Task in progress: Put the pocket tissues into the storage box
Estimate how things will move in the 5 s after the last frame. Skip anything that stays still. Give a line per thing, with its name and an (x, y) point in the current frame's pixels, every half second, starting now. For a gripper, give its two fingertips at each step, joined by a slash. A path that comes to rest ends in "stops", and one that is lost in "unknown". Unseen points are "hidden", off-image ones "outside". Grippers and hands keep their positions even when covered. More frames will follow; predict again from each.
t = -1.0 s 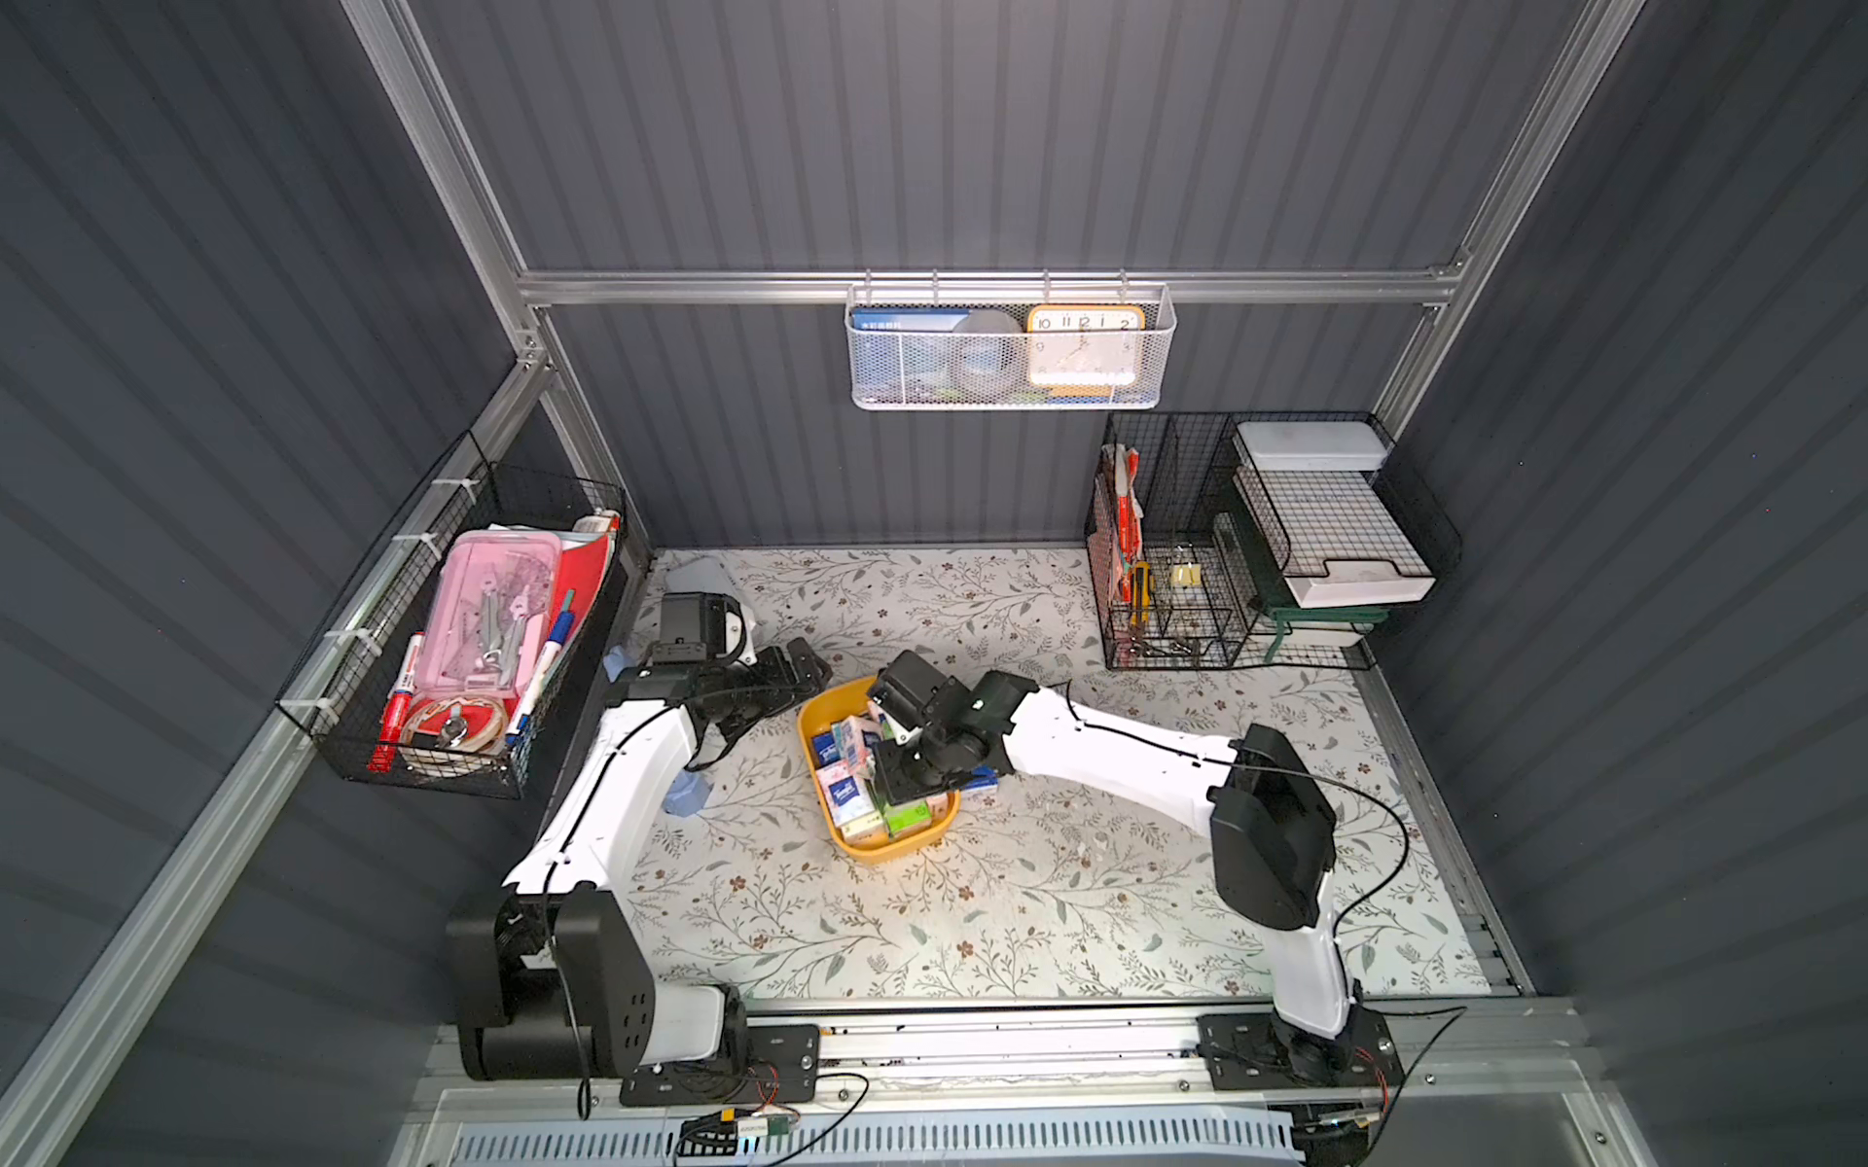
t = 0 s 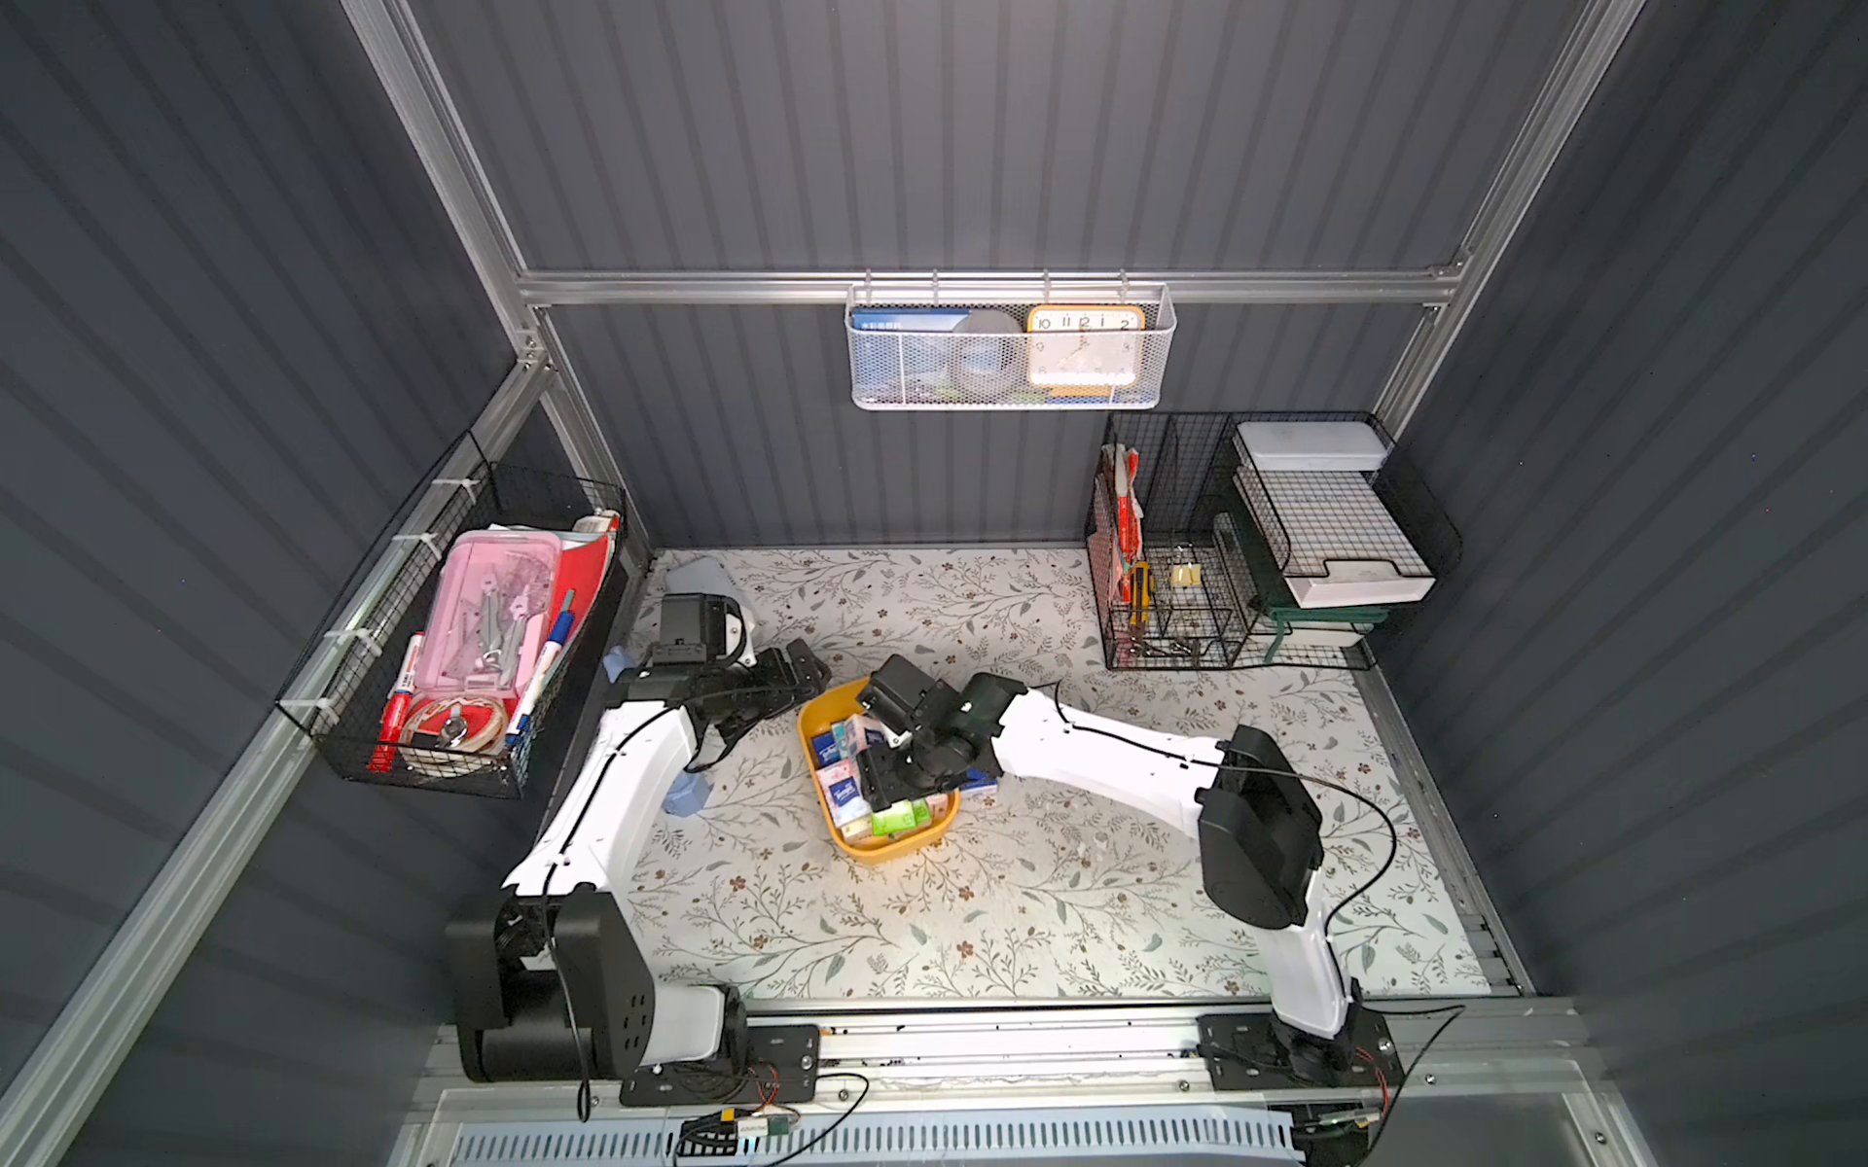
blue tissue pack: (972, 776) (972, 776) (972, 776) (972, 776) (972, 776) (975, 776) (954, 726) (895, 729) (889, 741) stops
robot's left gripper: (769, 708)/(828, 674) (768, 707)/(828, 673) (768, 706)/(828, 672) (766, 708)/(827, 674) (765, 708)/(826, 675) (753, 729)/(815, 694) (749, 734)/(804, 691) (780, 745)/(823, 697) (819, 740)/(850, 687) (819, 742)/(852, 689) (773, 709)/(815, 659)
robot's right gripper: (862, 789)/(907, 772) (887, 774)/(930, 757) (972, 757)/(1017, 749) (955, 769)/(1003, 757) (938, 771)/(989, 758) (952, 765)/(982, 756) (932, 715)/(964, 707) (869, 723)/(900, 713) (853, 737)/(886, 725) (855, 746)/(889, 735) (841, 749)/(906, 729)

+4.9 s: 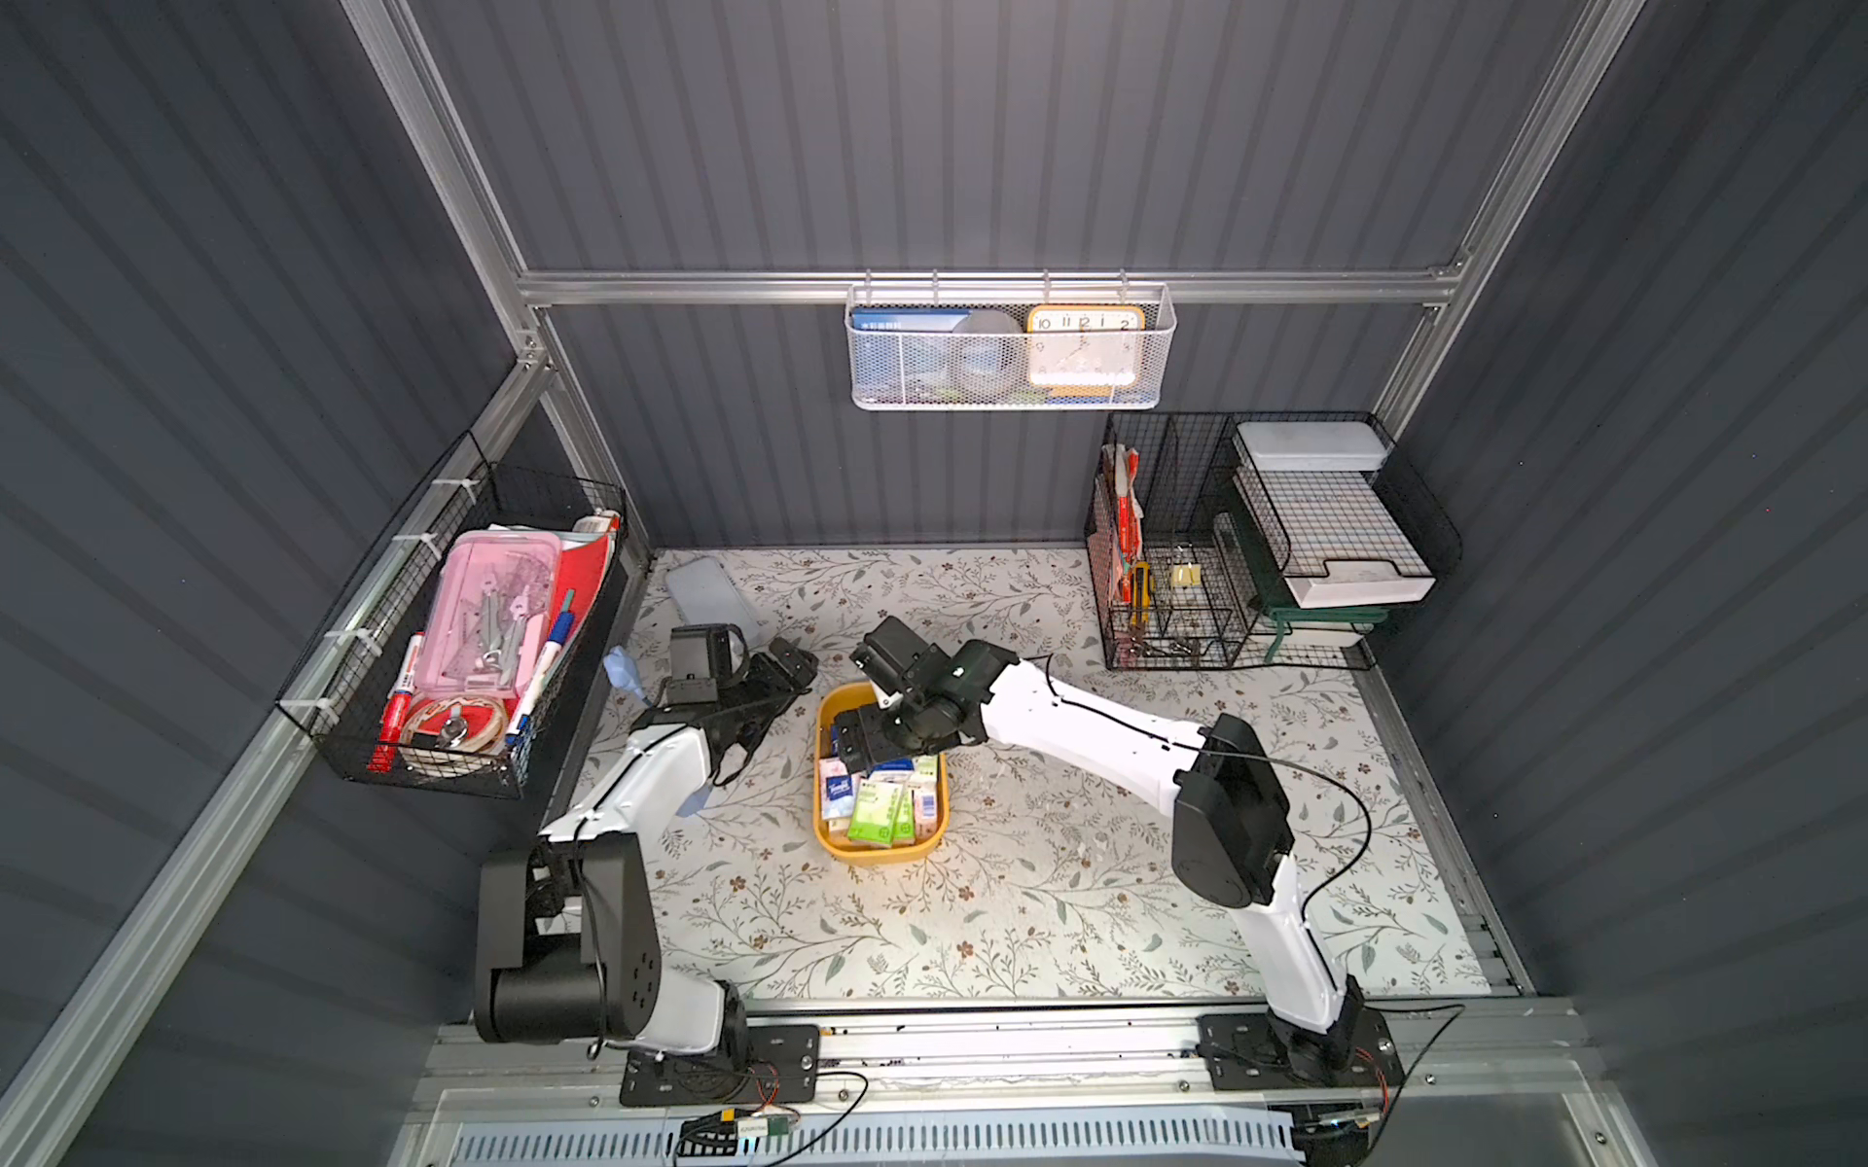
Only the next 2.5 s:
robot's left gripper: (776, 711)/(817, 661) (758, 698)/(807, 651) (712, 666)/(780, 643) (727, 711)/(793, 701) (734, 705)/(803, 699) unknown
robot's right gripper: (840, 750)/(905, 730) (861, 722)/(927, 702) (1085, 629)/(1156, 617) (1198, 688)/(1270, 690) (1204, 703)/(1273, 711) unknown

